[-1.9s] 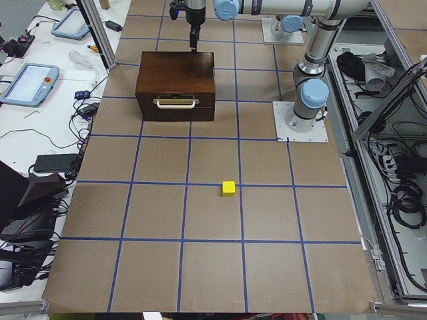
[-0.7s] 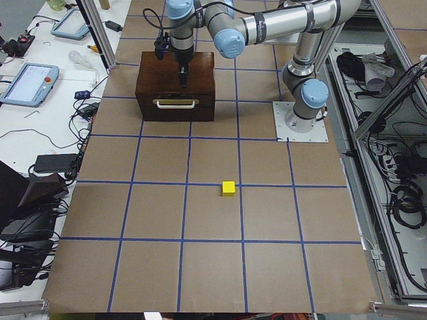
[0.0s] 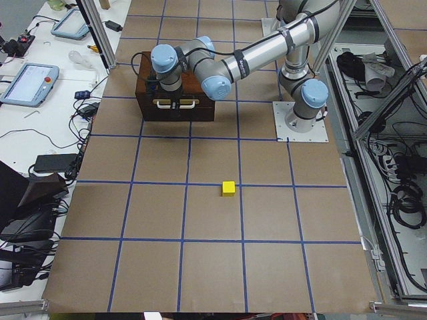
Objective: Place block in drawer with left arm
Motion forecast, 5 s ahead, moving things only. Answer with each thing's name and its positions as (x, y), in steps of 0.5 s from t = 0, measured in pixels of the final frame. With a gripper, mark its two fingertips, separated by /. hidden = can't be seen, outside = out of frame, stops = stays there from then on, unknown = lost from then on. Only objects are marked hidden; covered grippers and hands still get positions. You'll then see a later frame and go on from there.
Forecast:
wooden drawer with white handle: (176, 83) (176, 83) (176, 83) (176, 83) (176, 83) (176, 84) (176, 84) (176, 87) (176, 90) (176, 94) (177, 98)
robot's left gripper: (178, 115)/(179, 97) (176, 122)/(177, 103) (177, 123)/(177, 105) (177, 123)/(177, 105) (178, 124)/(178, 106) (178, 125)/(178, 107) (177, 126)/(177, 108) (177, 129)/(177, 111) (178, 133)/(178, 116) (178, 138)/(178, 120) (180, 143)/(179, 125)

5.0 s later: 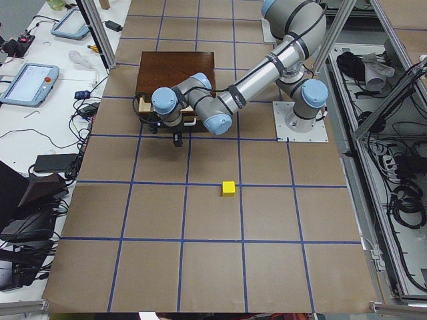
robot's left gripper: (180, 144)/(179, 125) (183, 150)/(181, 131) (184, 151)/(182, 133) (184, 151)/(182, 132) (182, 150)/(180, 131) (183, 153)/(183, 134) (191, 170)/(201, 151) (209, 183)/(227, 172) (217, 190)/(237, 185) (221, 189)/(241, 187) (220, 188)/(240, 187)

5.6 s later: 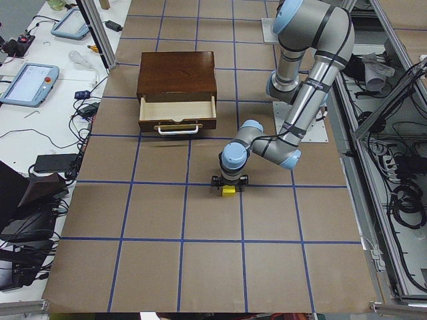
yellow block: (228, 189) (228, 189) (228, 189) (228, 189) (229, 189) (230, 190) (230, 190) (219, 178) (204, 152) (185, 119) (183, 114)
robot's left gripper: (219, 188)/(238, 188) (219, 189)/(238, 188) (218, 190)/(238, 189) (218, 190)/(238, 189) (220, 191)/(238, 190) (223, 192)/(235, 191) (223, 192)/(234, 191) (216, 185)/(228, 184) (195, 153)/(208, 153) (180, 121)/(192, 120) (175, 107)/(187, 106)

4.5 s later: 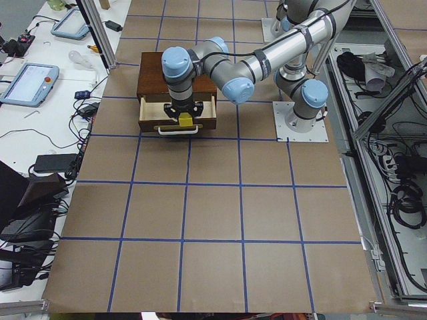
yellow block: (185, 119) (183, 114) (181, 109) (181, 109) (181, 111) stops
robot's left gripper: (180, 123)/(193, 122) (175, 107)/(187, 106) (176, 109)/(187, 109) (176, 113)/(187, 112) (177, 113)/(188, 112) (179, 114)/(190, 113) (178, 115)/(190, 114) (174, 114)/(193, 112) (177, 104)/(197, 100) (185, 85)/(203, 77) (193, 64)/(207, 54)

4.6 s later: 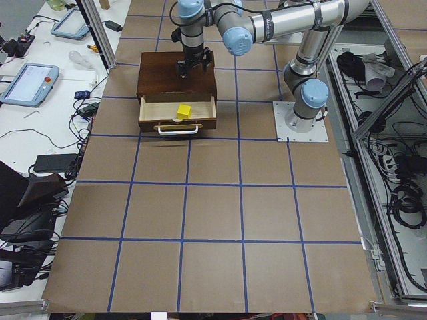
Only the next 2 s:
robot's left gripper: (187, 80)/(204, 72) (194, 62)/(207, 52) (201, 55)/(207, 43) (206, 53)/(208, 40) (206, 53)/(208, 40)

